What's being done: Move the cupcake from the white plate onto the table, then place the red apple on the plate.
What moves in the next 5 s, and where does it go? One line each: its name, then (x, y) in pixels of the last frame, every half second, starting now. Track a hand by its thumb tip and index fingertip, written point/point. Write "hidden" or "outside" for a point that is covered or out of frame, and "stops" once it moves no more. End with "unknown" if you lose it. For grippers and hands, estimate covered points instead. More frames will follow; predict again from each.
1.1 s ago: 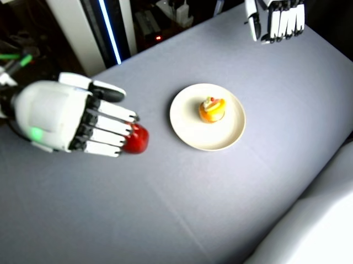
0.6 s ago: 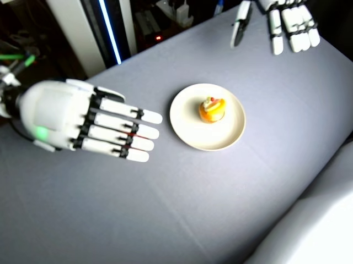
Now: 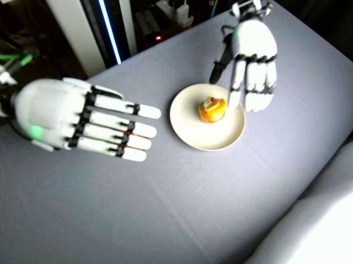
orange cupcake: (212, 110) (212, 110) (208, 108) (250, 75) (244, 71) stops
red apple: (133, 137) (133, 137) (133, 137) (133, 137) (133, 137) (133, 137) (133, 137) (133, 137) hidden hidden (202, 111)
left robot hand: (121, 100)/(159, 114) (122, 96)/(158, 114) (123, 97)/(159, 112) (125, 95)/(161, 111) (125, 95)/(161, 111) (121, 101)/(161, 116) (114, 112)/(161, 124) (126, 121)/(162, 129) (166, 109)/(186, 112) (189, 90)/(215, 90) (151, 78)/(205, 85)
right robot hand: (213, 82)/(233, 107) (199, 91)/(208, 122) (210, 97)/(214, 117) (251, 61)/(263, 82) (244, 61)/(253, 79) (239, 54)/(259, 68) (230, 44)/(267, 50) (233, 43)/(273, 48) (234, 43)/(272, 47) (231, 40)/(272, 43) (227, 37)/(272, 38)

